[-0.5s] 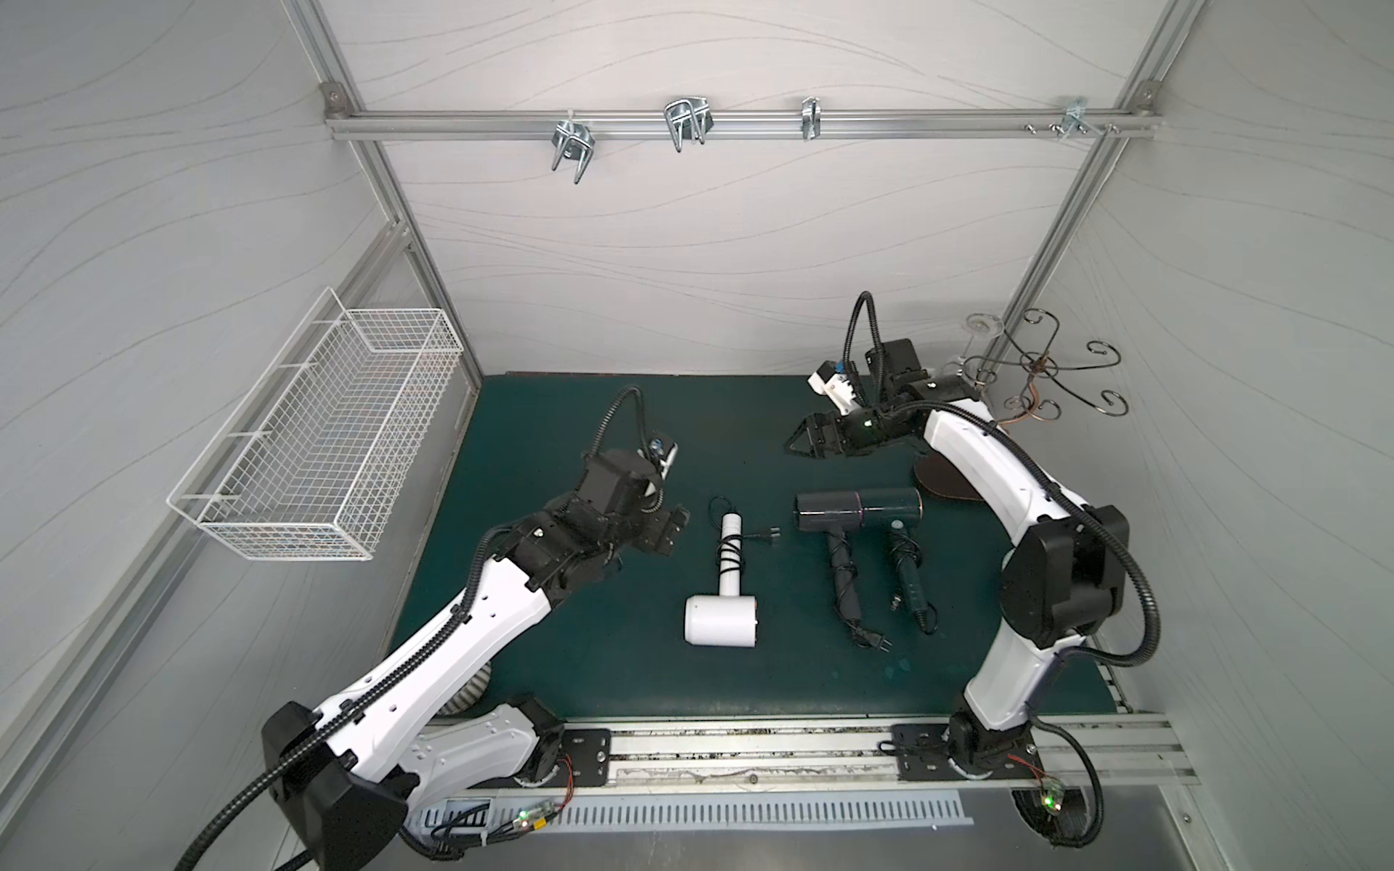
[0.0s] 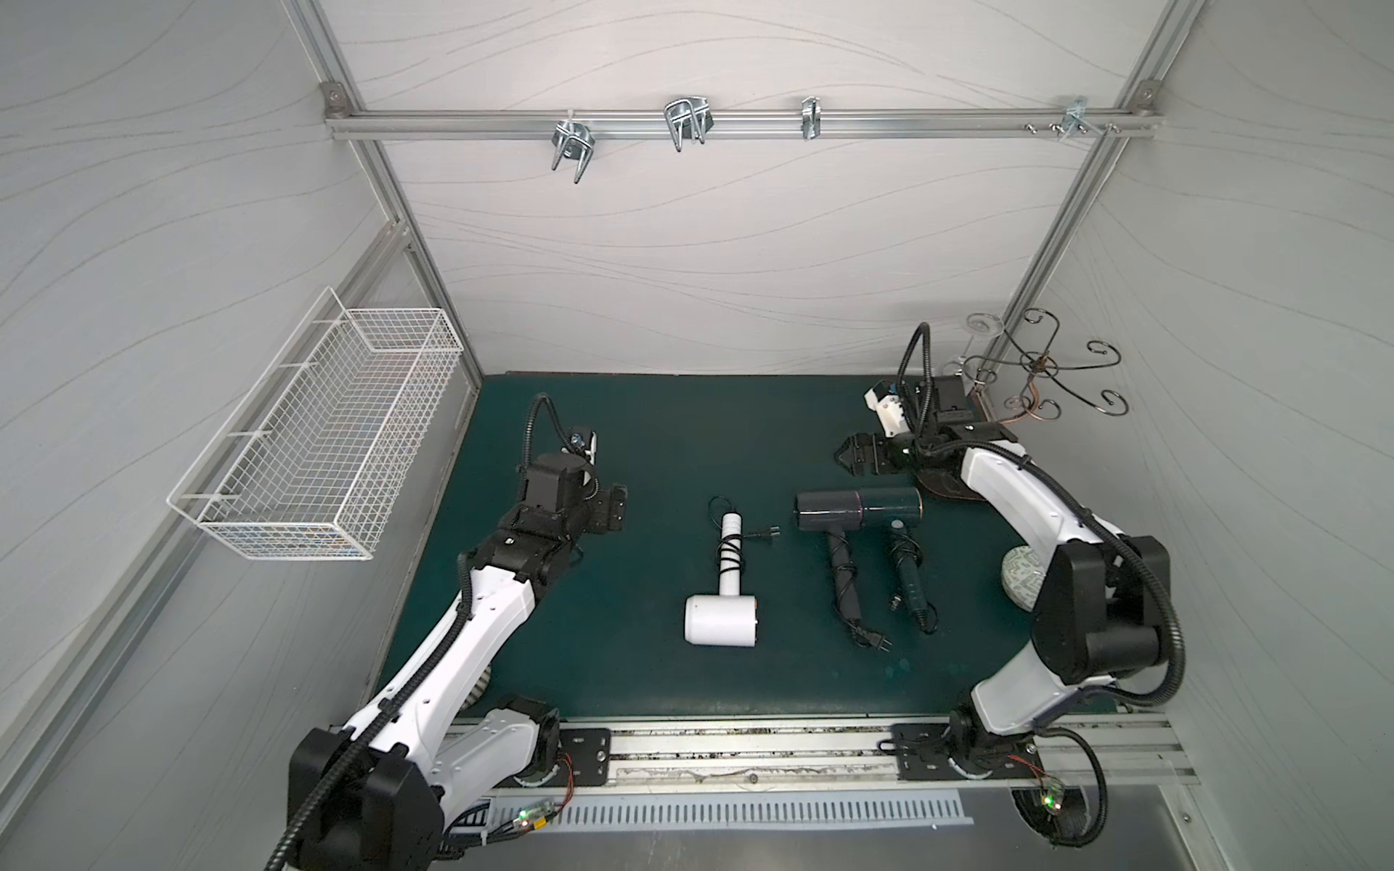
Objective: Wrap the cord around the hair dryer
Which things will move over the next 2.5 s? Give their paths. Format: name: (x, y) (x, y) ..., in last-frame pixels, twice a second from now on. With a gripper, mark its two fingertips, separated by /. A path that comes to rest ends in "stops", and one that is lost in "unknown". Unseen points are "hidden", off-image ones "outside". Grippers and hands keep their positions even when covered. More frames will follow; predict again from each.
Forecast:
left gripper: (619, 527)/(625, 492) (599, 523)/(603, 490) (592, 531)/(595, 499) stops
right gripper: (841, 446)/(839, 464) (856, 462)/(860, 483) (856, 475)/(860, 501) (860, 490)/(865, 520) stops

